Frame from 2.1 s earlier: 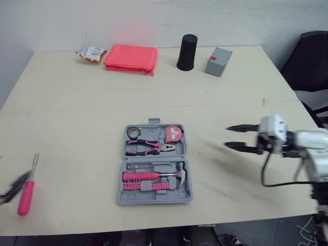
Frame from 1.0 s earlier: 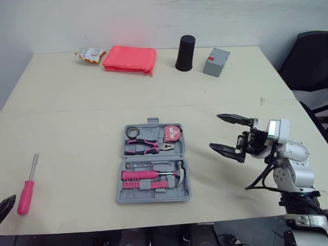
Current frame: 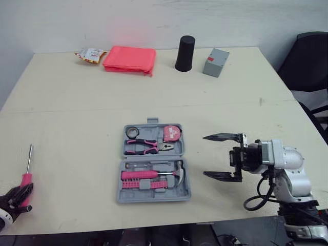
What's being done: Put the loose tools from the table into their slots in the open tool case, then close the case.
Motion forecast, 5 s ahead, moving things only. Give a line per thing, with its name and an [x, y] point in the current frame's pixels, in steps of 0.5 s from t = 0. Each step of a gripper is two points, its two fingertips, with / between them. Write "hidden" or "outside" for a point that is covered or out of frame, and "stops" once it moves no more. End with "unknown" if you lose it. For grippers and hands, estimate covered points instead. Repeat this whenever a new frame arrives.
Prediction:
pink-handled screwdriver: [27, 178] [103, 157] [143, 180] [150, 192] [154, 191] [155, 191] [155, 191] [154, 191] [153, 192] [151, 191] [150, 185]
grey plastic tool case: [155, 163] [152, 163] [153, 163] [157, 162] [158, 161] [158, 161] [158, 161] [157, 161] [155, 161] [153, 161] [151, 156]
left gripper: [22, 186]/[33, 183] [92, 159]/[98, 165] [130, 177]/[131, 188] [139, 189]/[140, 199] [148, 173]/[149, 196] [154, 178]/[154, 186] [157, 184]/[157, 187] [140, 177]/[140, 180] [110, 162]/[112, 165] [115, 159]/[117, 161] [122, 153]/[123, 155]
right gripper: [202, 138]/[203, 173] [211, 137]/[210, 166] [210, 150]/[212, 180] [206, 158]/[211, 191] [206, 159]/[210, 191] [207, 160]/[210, 192] [208, 160]/[211, 192] [205, 160]/[208, 182] [201, 159]/[201, 165] [184, 153]/[185, 155] [177, 147]/[177, 149]

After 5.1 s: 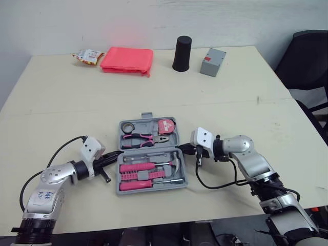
pink-handled screwdriver: [150, 184] [150, 184] [150, 184] [150, 184] [150, 184] [151, 176] [151, 167] hidden hidden hidden hidden
grey plastic tool case: [151, 155] [151, 155] [151, 155] [151, 155] [151, 155] [150, 145] [149, 137] [154, 148] [156, 155] [153, 155] [150, 151]
left gripper: [122, 151]/[124, 153] [109, 139]/[121, 143] [105, 133]/[120, 137] [114, 135]/[122, 139] [123, 137]/[124, 141] [119, 130]/[121, 132] [115, 126]/[118, 128] [74, 150]/[89, 158] [71, 148]/[85, 155] [111, 128]/[112, 130] [120, 142]/[121, 144]
right gripper: [176, 146]/[176, 148] [178, 141]/[179, 143] [178, 137]/[178, 139] [173, 135]/[174, 138] [168, 134]/[169, 136] [171, 125]/[172, 128] [175, 117]/[173, 119] [200, 128]/[195, 138] [208, 150]/[204, 160] [191, 172]/[191, 174] [177, 161]/[177, 163]

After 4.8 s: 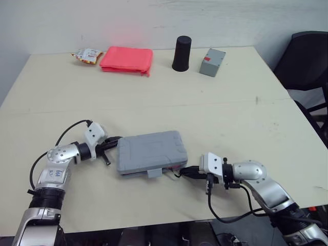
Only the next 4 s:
grey plastic tool case: [152, 154] [148, 146] [150, 144] [154, 145] [158, 147] [157, 148] [153, 149] [150, 147] [147, 144]
left gripper: [122, 137]/[123, 139] [116, 149]/[117, 151] [148, 124]/[149, 127] [169, 131]/[169, 134] [173, 137]/[173, 140] [172, 139]/[172, 141] [168, 139]/[169, 141] [151, 137]/[152, 140] [130, 135]/[131, 137]
right gripper: [180, 170]/[180, 173] [173, 147]/[173, 149] [187, 146]/[187, 149] [180, 149]/[180, 151] [174, 153]/[174, 155] [173, 154]/[173, 156] [169, 156]/[169, 158] [178, 158]/[178, 160] [191, 159]/[191, 162]

